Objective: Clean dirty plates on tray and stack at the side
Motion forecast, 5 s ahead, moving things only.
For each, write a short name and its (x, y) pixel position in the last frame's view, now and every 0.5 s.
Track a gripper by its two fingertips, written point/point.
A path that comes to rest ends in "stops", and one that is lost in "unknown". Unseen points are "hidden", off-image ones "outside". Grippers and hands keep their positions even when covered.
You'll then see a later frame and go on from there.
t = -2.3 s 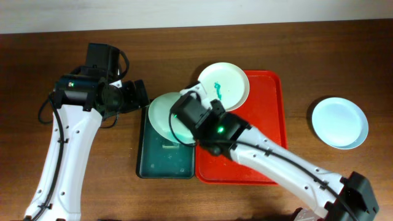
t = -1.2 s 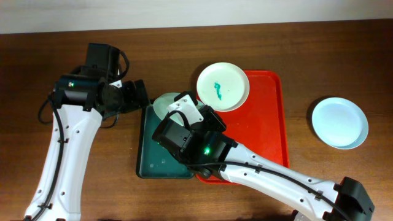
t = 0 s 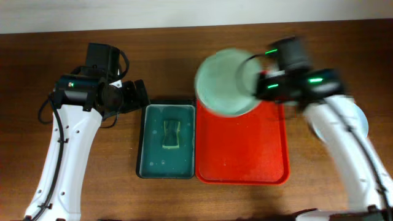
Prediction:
pale green plate: (228, 82) (280, 100) (331, 119) (341, 122) stops
white plate: hidden hidden (223, 87) (223, 87) (235, 107) (240, 125) (231, 133) stops
robot's left gripper: (112, 110)/(144, 98) (112, 110)/(144, 98) (112, 110)/(144, 98) (112, 110)/(144, 98) (112, 110)/(144, 98) (112, 110)/(144, 98) (123, 110)/(151, 103) (156, 144)/(171, 144) (164, 138)/(175, 139) (171, 132)/(171, 132) (166, 136)/(177, 136)
robot's right gripper: (264, 90)/(264, 90) (363, 136)/(363, 137) (317, 96)/(330, 107) (241, 78)/(255, 76) (255, 97)/(255, 97) (258, 142)/(258, 142) (264, 121)/(281, 123) (266, 125)/(274, 125) stops

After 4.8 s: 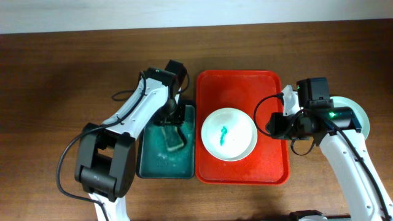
green and yellow sponge: (173, 137) (172, 140) (168, 142) (171, 134) (181, 116) (214, 114) (229, 133) (218, 125) (223, 131) (229, 137) (233, 135)
robot's left gripper: (166, 126)/(178, 127) (175, 149)/(175, 149) (162, 139)/(172, 139) (169, 134)/(169, 134) (181, 112)/(181, 112) (224, 116)/(224, 116) (225, 138)/(225, 138) (227, 124)/(227, 124) (244, 131)/(244, 131) (213, 126)/(213, 126) (238, 141)/(238, 141)
robot's right gripper: (266, 128)/(274, 128) (266, 128)/(274, 128) (266, 128)/(274, 129) (266, 128)/(274, 129) (255, 132)/(259, 133) stops

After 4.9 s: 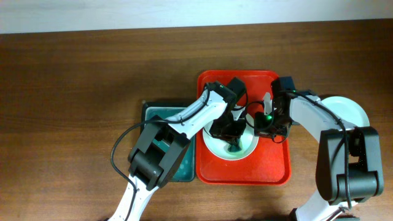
white plate: (231, 134) (232, 125) (231, 128) (229, 131) (230, 131) (231, 130) (231, 124) (182, 132) (181, 119) (181, 113) (181, 111)
green and yellow sponge: (233, 142) (234, 118) (230, 116) (210, 125) (183, 113) (175, 125) (169, 134) hidden (169, 134) hidden hidden
robot's left gripper: (237, 144)/(237, 144) (232, 112)/(232, 112) (239, 115)/(239, 115) (208, 126)/(208, 126) (184, 110)/(184, 110) (164, 136)/(177, 137) (132, 112)/(165, 109) (112, 110)/(147, 104) stops
robot's right gripper: (256, 134)/(256, 134) (256, 132)/(256, 132) (256, 133)/(256, 133) (254, 134)/(255, 134) (255, 135)/(255, 135) (255, 136)/(255, 136) (260, 124)/(261, 124) (204, 125)/(204, 125) (206, 115)/(206, 115) (205, 112)/(205, 112) (205, 111)/(205, 111)

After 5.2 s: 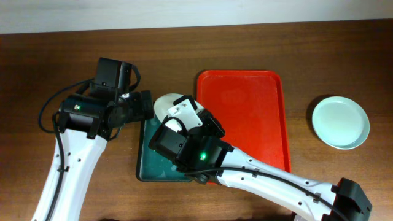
white plate: (181, 111) (185, 109) (299, 88) (336, 114) (340, 121) stops
robot's left gripper: (112, 110)/(147, 104) (112, 110)/(147, 104) (112, 110)/(147, 104) (112, 110)/(147, 104) (112, 110)/(147, 104) (112, 111)/(147, 104) (112, 110)/(147, 104) (112, 110)/(147, 104) (97, 113)/(134, 104) (91, 139)/(122, 132) (99, 144)/(128, 137)
robot's right gripper: (205, 111)/(206, 111) (210, 108)/(210, 108) (307, 97)/(307, 97) (355, 143)/(358, 149) (282, 125)/(301, 125) (258, 141)/(288, 122) (251, 149)/(281, 131) stops

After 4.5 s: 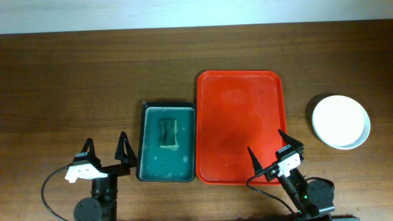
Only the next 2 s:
robot's left gripper: (91, 139)/(122, 132) (99, 144)/(128, 137) stops

